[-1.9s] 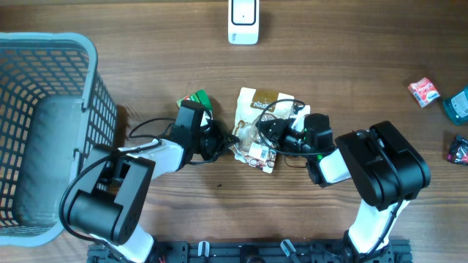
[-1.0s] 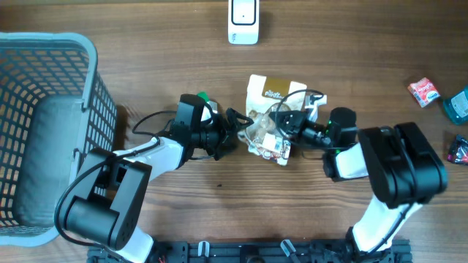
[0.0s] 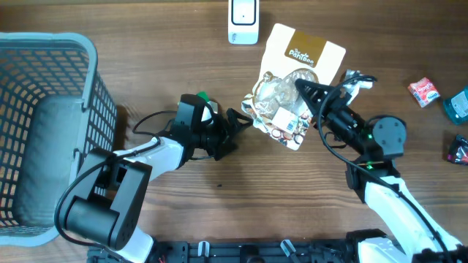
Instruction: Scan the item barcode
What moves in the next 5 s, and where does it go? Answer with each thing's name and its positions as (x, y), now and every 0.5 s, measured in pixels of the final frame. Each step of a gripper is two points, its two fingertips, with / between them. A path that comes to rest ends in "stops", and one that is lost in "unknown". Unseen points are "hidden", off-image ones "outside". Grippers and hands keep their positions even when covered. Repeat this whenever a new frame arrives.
white and brown snack pouch: (294, 85) (293, 72) (295, 60) (289, 54) (267, 85) (262, 94) (262, 94) (262, 94) (264, 91) (265, 87) (265, 82)
robot's left gripper: (235, 145)/(252, 124) (225, 140)/(245, 123) (222, 140)/(242, 122) (222, 140)/(242, 122) (220, 145)/(241, 126) (218, 144)/(239, 125) (216, 143)/(237, 125) (212, 149)/(235, 130) (204, 154)/(227, 135) (197, 157)/(222, 137) (187, 160)/(212, 140)
robot's right gripper: (297, 81)/(296, 84) (298, 64)/(296, 66) (299, 55)/(297, 58) (312, 16)/(315, 16) (290, 8)/(308, 13) (290, 64)/(316, 82) (266, 110)/(283, 131) (253, 110)/(264, 135) (252, 92)/(257, 118) (272, 98)/(274, 106) (273, 101)/(273, 101)

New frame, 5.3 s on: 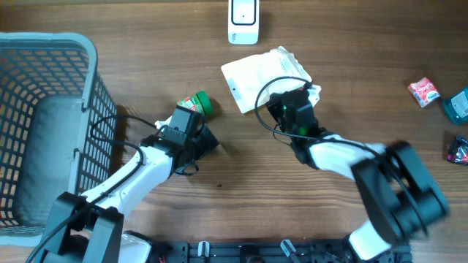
white and brown snack pouch: (265, 79) (265, 79) (265, 79) (265, 79) (265, 79) (265, 78) (264, 71) (264, 67) (265, 71) (266, 76) (266, 76)
robot's left gripper: (185, 160)/(211, 140) (181, 159)/(207, 139) (180, 159)/(207, 139) (180, 159)/(206, 139) (180, 159)/(206, 139) (180, 159)/(206, 139) (179, 158)/(205, 138) (178, 158)/(205, 138) (178, 158)/(205, 138) (180, 154)/(206, 134) (203, 142)/(224, 121)
robot's right gripper: (274, 94)/(274, 94) (267, 110)/(281, 137) (245, 94)/(249, 122) (243, 88)/(245, 117) (247, 89)/(251, 115) (258, 83)/(264, 109) (257, 72)/(261, 96) (263, 91)/(263, 92) (289, 100)/(289, 101) (295, 118)/(317, 144) (307, 116)/(328, 142)

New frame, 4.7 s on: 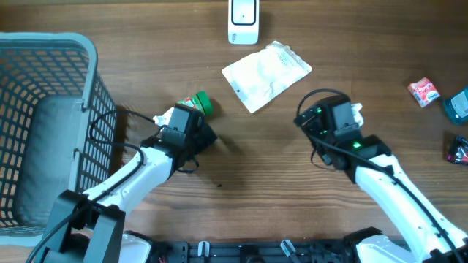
white and brown snack pouch: (266, 76) (266, 76) (266, 76) (266, 76) (267, 76) (275, 76) (280, 74) (280, 77) (276, 76) (280, 80) (287, 88)
small jar with green lid: (195, 106) (195, 106) hidden (195, 113) (202, 117) (197, 111) (200, 117) stops
robot's left gripper: (185, 150)/(210, 130) (215, 135)/(234, 113) (231, 102)/(249, 79) (208, 83)/(228, 62) (226, 73)/(244, 56) (249, 80)/(260, 71) (254, 82)/(254, 82) (256, 90)/(256, 90) (257, 91)/(257, 91) (255, 98)/(260, 84) (253, 102)/(262, 76)
robot's right gripper: (302, 115)/(322, 142) (307, 119)/(329, 145) (305, 121)/(328, 146) (303, 116)/(325, 141) (299, 105)/(320, 129) (295, 107)/(315, 132) (295, 103)/(313, 129) (281, 76)/(287, 104) (282, 87)/(283, 91) (289, 91)/(289, 91) (319, 81)/(319, 82)

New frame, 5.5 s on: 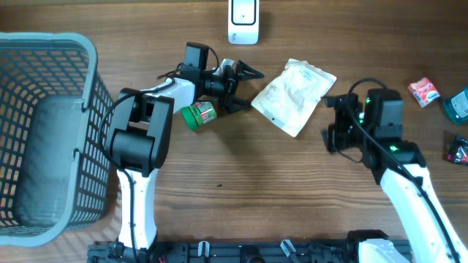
white and brown snack pouch: (294, 96) (294, 96) (298, 95) (295, 87) (293, 84) (290, 86) (312, 83) (314, 75) (308, 75) (308, 76) (306, 72)
robot's left gripper: (253, 103)/(263, 78) (270, 113)/(285, 94) (271, 106)/(271, 106) (271, 105)/(272, 105) (273, 106)/(273, 106) (270, 113)/(283, 96) (264, 110)/(279, 89) (259, 106)/(273, 85) (257, 103)/(272, 82) stops
robot's right gripper: (322, 98)/(323, 129) (306, 111)/(317, 140) (308, 102)/(314, 132) (294, 72)/(296, 94) (291, 89)/(291, 90) (289, 89)/(289, 89) (316, 82)/(316, 83) (323, 72)/(322, 73) (317, 73)/(316, 75) (316, 74)/(316, 76) (318, 65)/(317, 66)

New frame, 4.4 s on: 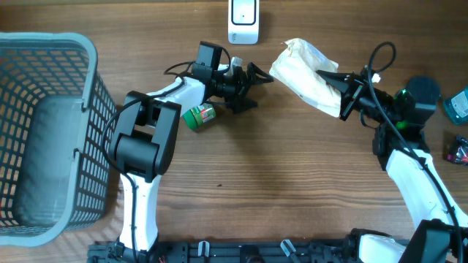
white and brown snack pouch: (308, 77) (307, 75) (301, 60) (285, 41) (267, 26) (253, 22) (241, 21) (228, 21) (227, 21) (230, 23) (231, 25)
robot's left gripper: (256, 103)/(271, 82) (255, 103)/(271, 82) (247, 97)/(266, 78) (221, 66)/(248, 52) (195, 41)/(229, 32) (166, 33)/(201, 22) (166, 37)/(201, 26) (163, 39)/(198, 28) (162, 42)/(197, 31) stops
robot's right gripper: (316, 74)/(316, 76) (318, 71)/(318, 72) (306, 56)/(306, 56) (301, 46)/(301, 46) (274, 9)/(274, 10) (262, 12)/(262, 12) (246, 14)/(246, 14) (234, 11)/(234, 12) (229, 20)/(229, 20) (240, 17)/(240, 18) (239, 22)/(239, 22)

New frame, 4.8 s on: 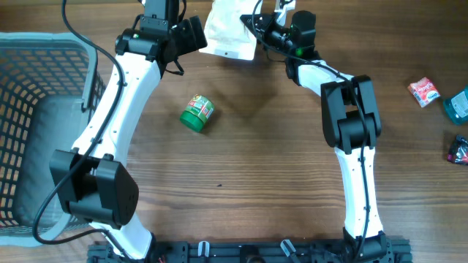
white and brown snack pouch: (231, 23) (231, 26) (231, 29) (234, 31) (240, 28) (251, 22) (358, 35) (366, 85) (350, 116) (343, 117) (343, 117)
robot's left gripper: (162, 43)/(197, 32) (162, 44)/(197, 33) (161, 46)/(197, 36) (161, 47)/(197, 36) (161, 47)/(197, 37) (161, 47)/(197, 37) (161, 48)/(197, 37) (161, 52)/(196, 41) (161, 57)/(196, 45) (162, 61)/(197, 49) (161, 65)/(197, 54)
robot's right gripper: (240, 18)/(240, 18) (239, 20)/(239, 21) (238, 23)/(238, 23) (241, 18)/(241, 18) (245, 19)/(245, 19) outside (377, 19)/(377, 19) (412, 65)/(412, 66) (436, 80)/(446, 101) (350, 70)/(351, 71) (315, 110)/(316, 111)

